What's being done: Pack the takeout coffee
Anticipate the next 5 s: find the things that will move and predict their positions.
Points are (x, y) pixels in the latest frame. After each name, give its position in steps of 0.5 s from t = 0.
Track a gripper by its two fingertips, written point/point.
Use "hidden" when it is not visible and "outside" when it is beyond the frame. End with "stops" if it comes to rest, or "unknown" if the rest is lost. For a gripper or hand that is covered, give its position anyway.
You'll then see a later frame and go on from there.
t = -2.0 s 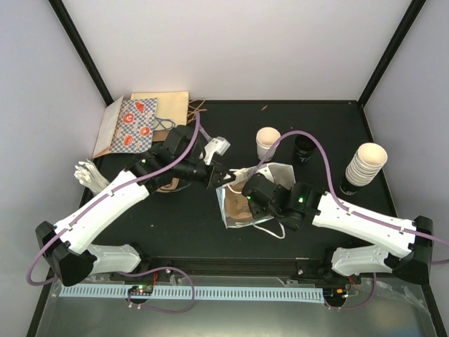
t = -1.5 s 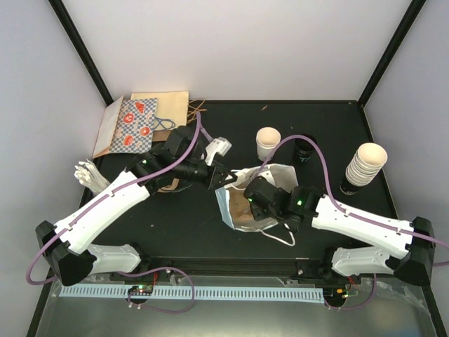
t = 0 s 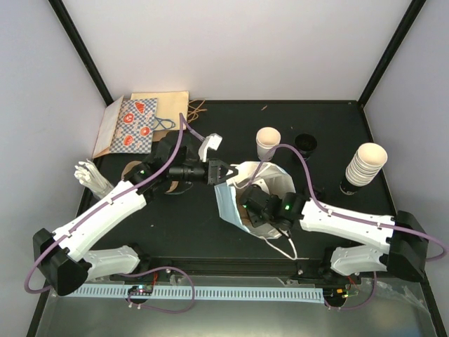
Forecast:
light blue paper bag: (254, 199) (254, 202) (253, 209) (244, 222) (236, 227) (235, 222) (234, 217) (233, 213) (231, 208) (231, 208) (233, 205)
brown pulp cup carrier: (253, 208) (251, 208) (250, 212) (242, 220) (237, 220) (235, 219) (234, 217) (233, 214) (231, 212) (233, 212) (235, 212)
robot's left gripper: (236, 171)/(236, 171) (229, 165)/(235, 166) (205, 147)/(220, 149) (214, 172)/(231, 173) (217, 178)/(233, 183) (221, 186)/(235, 189) (226, 189)/(239, 191) stops
robot's right gripper: (253, 209)/(259, 206) (251, 208)/(257, 205) (250, 212)/(257, 208) (241, 225)/(247, 220) (234, 228)/(240, 223) (235, 219)/(242, 214) (231, 218)/(238, 213) (230, 217)/(236, 213) (227, 217)/(233, 212) (223, 223)/(243, 209) (227, 222)/(248, 207)

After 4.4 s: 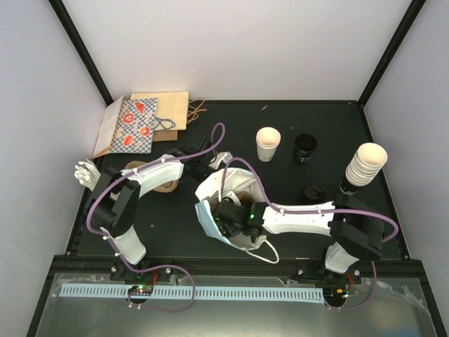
light blue paper bag: (231, 209) (232, 206) (237, 198) (241, 199) (239, 202) (239, 203) (240, 204) (240, 208) (238, 207) (234, 193) (236, 205)
brown pulp cup carrier: (232, 211) (234, 213) (237, 208) (239, 211) (239, 214) (239, 215) (240, 215) (241, 220) (237, 218) (233, 200) (237, 201)
robot's left gripper: (227, 187)/(239, 189) (228, 188)/(240, 190) (225, 182)/(240, 184) (203, 161)/(217, 167) (203, 163)/(211, 171) (214, 178)/(218, 183) (217, 185)/(217, 185) (216, 187)/(216, 187) (215, 186)/(215, 186) (214, 177)/(214, 178) (215, 182)/(215, 182)
robot's right gripper: (223, 223)/(243, 209) (227, 223)/(248, 208) (228, 218)/(250, 202) (236, 224)/(256, 209) (235, 228)/(255, 213) (236, 229)/(255, 214) (236, 225)/(255, 210) (235, 209)/(257, 194) (239, 194)/(264, 181) (253, 184)/(278, 171) (262, 200)/(285, 189)

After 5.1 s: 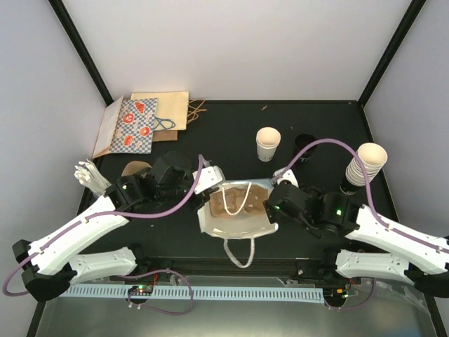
light blue paper bag: (237, 209) (233, 208) (228, 207) (224, 207) (224, 204) (231, 204) (232, 204) (233, 197) (233, 191) (230, 194) (230, 195)
brown pulp cup carrier: (238, 202) (236, 203) (234, 205) (231, 207) (228, 203) (230, 197) (231, 197) (231, 192) (231, 188) (234, 190) (238, 193)
robot's left gripper: (217, 187)/(217, 188) (218, 187)/(218, 188) (216, 183)/(216, 183) (214, 181)/(214, 182) (210, 181)/(211, 181) (213, 183)/(214, 184) (219, 186)/(219, 186) (219, 184)/(219, 185) (211, 165)/(211, 166) (214, 171)/(214, 172) (216, 176)/(216, 176)
robot's right gripper: (266, 202)/(289, 192) (267, 205)/(283, 195) (254, 202)/(254, 202) (249, 205)/(249, 205) (247, 207)/(247, 207) (256, 209)/(256, 209) (254, 209)/(254, 209) (249, 207)/(249, 207) (262, 196)/(262, 196) (259, 200)/(259, 200) (271, 195)/(271, 195)

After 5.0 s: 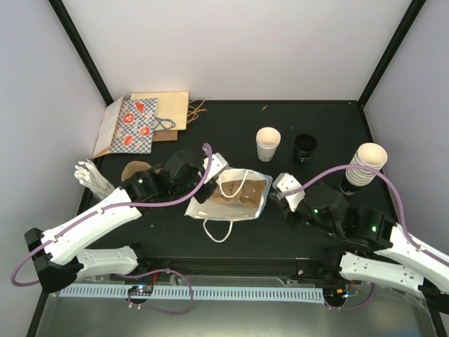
light blue paper bag: (230, 195) (230, 195) (232, 196) (234, 196) (238, 198) (241, 201) (242, 201) (242, 202) (242, 205) (239, 208) (237, 212)
robot's left gripper: (216, 176)/(216, 176) (216, 177)/(217, 177) (214, 177)/(214, 178) (213, 180)/(214, 180) (219, 184)/(219, 184) (221, 187)/(222, 187) (222, 188)/(222, 188) (222, 187)/(222, 188) (223, 190)/(223, 190) (221, 192)/(222, 193) (219, 191)/(219, 192)
robot's right gripper: (271, 195)/(271, 195) (239, 204)/(239, 204) (245, 204)/(245, 204) (253, 211)/(253, 211) (249, 215)/(249, 215) (244, 209)/(244, 209) (243, 206)/(243, 206) (242, 204)/(242, 204) (240, 200)/(240, 200) (234, 198)/(234, 198) (232, 203)/(232, 203)

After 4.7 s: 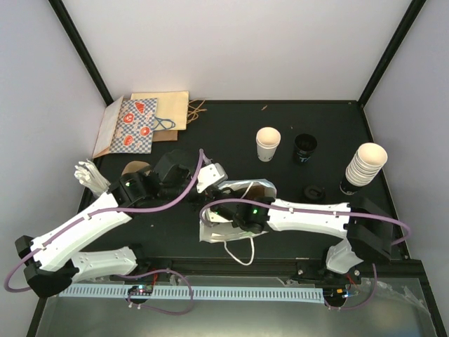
light blue paper bag: (237, 211) (237, 213) (238, 212) (240, 213) (241, 215) (241, 217) (242, 214) (245, 206) (244, 197) (239, 185) (229, 164)
brown pulp cup carrier: (239, 200) (241, 202) (242, 201) (243, 202) (245, 206) (246, 208) (245, 208) (244, 211) (240, 199) (234, 190) (228, 175)
robot's left gripper: (220, 192)/(220, 192) (220, 192)/(220, 193) (221, 192)/(221, 193) (221, 193)/(221, 193) (224, 199)/(224, 200) (225, 202)/(225, 202) (224, 195)/(224, 195) (224, 183)/(224, 184) (224, 180)/(224, 180) (218, 169)/(219, 169) (208, 149)/(208, 149)
robot's right gripper: (232, 201)/(232, 201) (234, 206)/(234, 206) (235, 203)/(235, 203) (238, 205)/(238, 205) (243, 215)/(243, 215) (239, 212)/(239, 212) (240, 207)/(240, 207) (242, 199)/(242, 199) (246, 192)/(246, 192) (260, 180)/(260, 180) (281, 159)/(293, 150)

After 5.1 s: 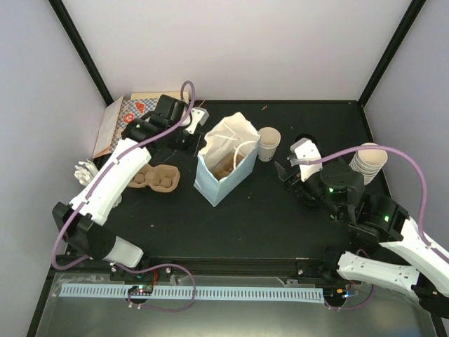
light blue paper bag: (227, 159) (220, 143) (210, 137) (202, 138) stops
brown pulp cup carrier: (226, 171) (220, 155) (210, 150) (206, 152) hidden hidden hidden hidden hidden hidden hidden
robot's left gripper: (204, 144)/(205, 144) (195, 126)/(195, 126) (186, 121)/(193, 123) (169, 118)/(185, 122) (143, 149)/(171, 156) (143, 176)/(169, 179) (151, 180)/(175, 184) (156, 180)/(178, 187) stops
robot's right gripper: (276, 163)/(299, 147) (278, 164)/(310, 152) (271, 173)/(301, 165) (267, 170)/(297, 164) (275, 157)/(304, 157) (270, 146)/(295, 148) (267, 138)/(287, 140) (274, 138)/(291, 140) (273, 138)/(289, 140) (273, 139)/(284, 140) (278, 138)/(278, 138)

